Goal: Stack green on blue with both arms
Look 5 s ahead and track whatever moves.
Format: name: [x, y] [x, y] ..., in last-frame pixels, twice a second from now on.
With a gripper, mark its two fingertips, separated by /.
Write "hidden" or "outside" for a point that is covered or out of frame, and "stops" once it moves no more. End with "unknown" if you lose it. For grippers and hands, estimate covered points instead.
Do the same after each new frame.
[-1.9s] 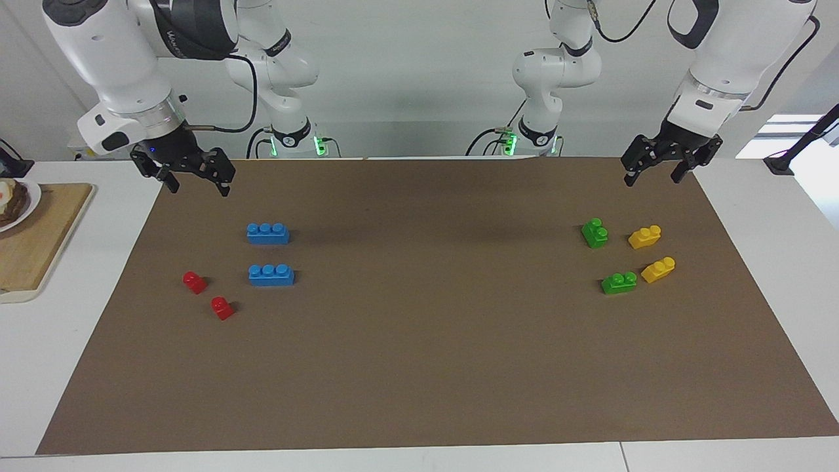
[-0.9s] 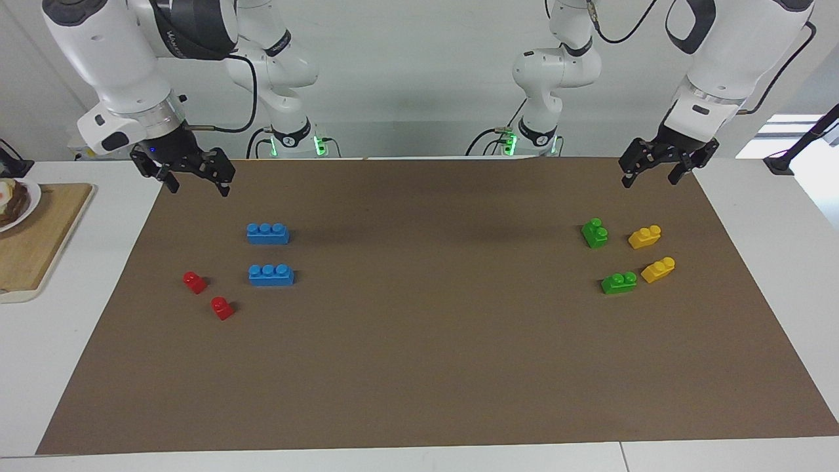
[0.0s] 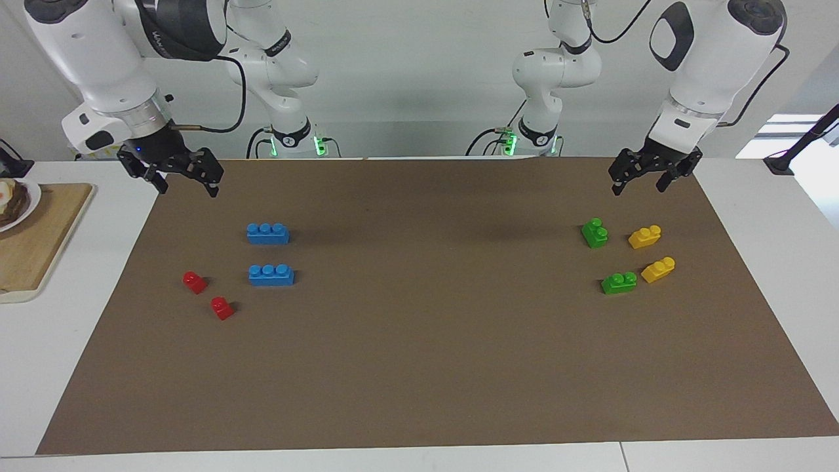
green toy brick: [595, 233] [595, 233] [595, 233] [595, 233] [595, 233] [595, 233] [595, 233] [594, 234] [599, 235] [614, 233] [608, 235]
robot's left gripper: [619, 192]/[660, 188] [603, 205]/[641, 202] [599, 213]/[634, 210] [596, 221]/[627, 215] [588, 230]/[619, 224] [583, 237]/[612, 231] [583, 237]/[608, 233] [586, 238]/[602, 235] [594, 237]/[605, 234] [611, 237]/[620, 231] [607, 242]/[613, 234]
robot's right gripper: [166, 190]/[213, 193] [167, 189]/[208, 201] [194, 198]/[212, 225] [224, 215]/[228, 247] [233, 229]/[233, 264] [241, 244]/[239, 278] [249, 247]/[248, 280] [254, 251]/[254, 282] [256, 254]/[255, 284] [258, 260]/[256, 290] [258, 263]/[256, 291]

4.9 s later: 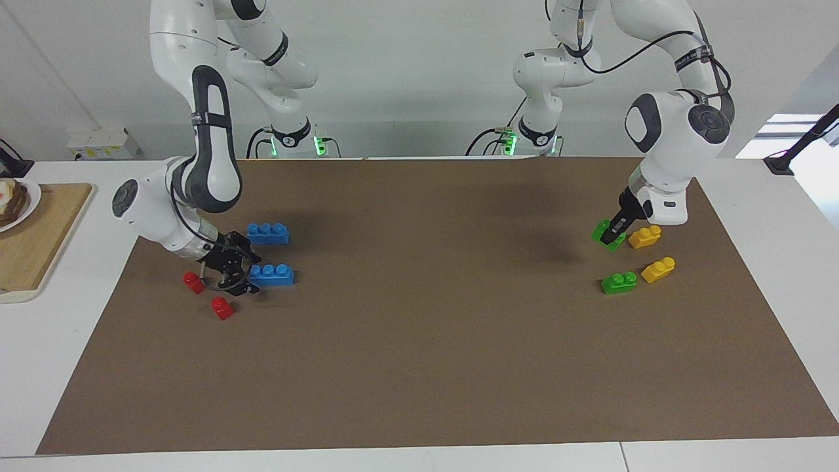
blue toy brick: [271, 275] [271, 275] [271, 281] [330, 276] [388, 269] [427, 262] stops
green toy brick: [608, 235] [605, 236] [603, 239] [595, 244] [582, 247] [560, 248] [527, 242] [484, 237] [459, 246] [448, 254] [444, 255]
robot's left gripper: [606, 242]/[613, 234] [604, 243]/[609, 234] [605, 246]/[608, 236] [594, 252]/[595, 241] [590, 255]/[589, 244] [564, 256]/[561, 244] [529, 249]/[525, 238] [484, 244]/[481, 233] [459, 254]/[456, 243] [452, 263]/[449, 252] [443, 260]/[441, 249]
robot's right gripper: [259, 263]/[257, 291] [260, 271]/[259, 288] [259, 280]/[258, 291] [294, 282]/[293, 294] [386, 267]/[387, 279] [412, 260]/[412, 272] [422, 263]/[422, 273] stops

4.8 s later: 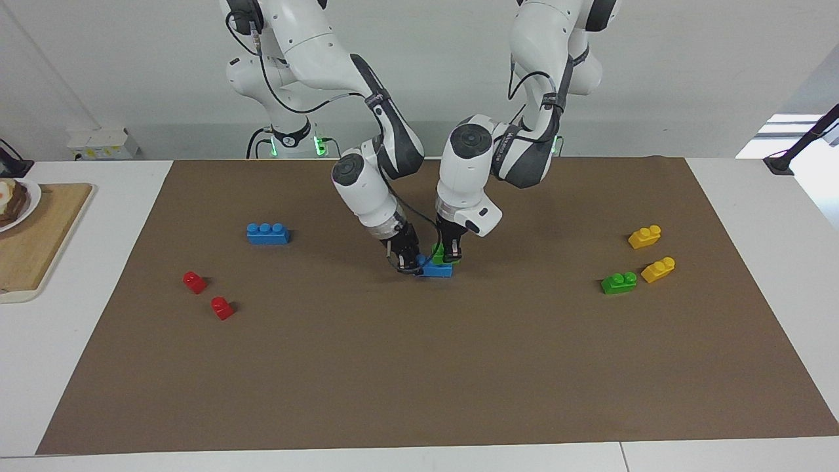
robot's left gripper: [447, 262]/[445, 250] [440, 261]/[439, 250] [440, 264]/[439, 253] [439, 267]/[439, 256] [444, 272]/[444, 245] [503, 251]/[500, 219] [582, 220]/[587, 188] [625, 204]/[649, 184] [633, 190]/[664, 176] [626, 187]/[660, 175] [630, 176]/[670, 170]
robot's right gripper: [421, 263]/[420, 274] [420, 264]/[419, 275] [419, 264]/[419, 275] [419, 264]/[418, 275] [417, 264]/[415, 277] [409, 260]/[404, 288] [375, 256]/[369, 289] [307, 253]/[320, 280] [237, 227]/[275, 236] [188, 204]/[233, 207] [187, 201]/[232, 204]

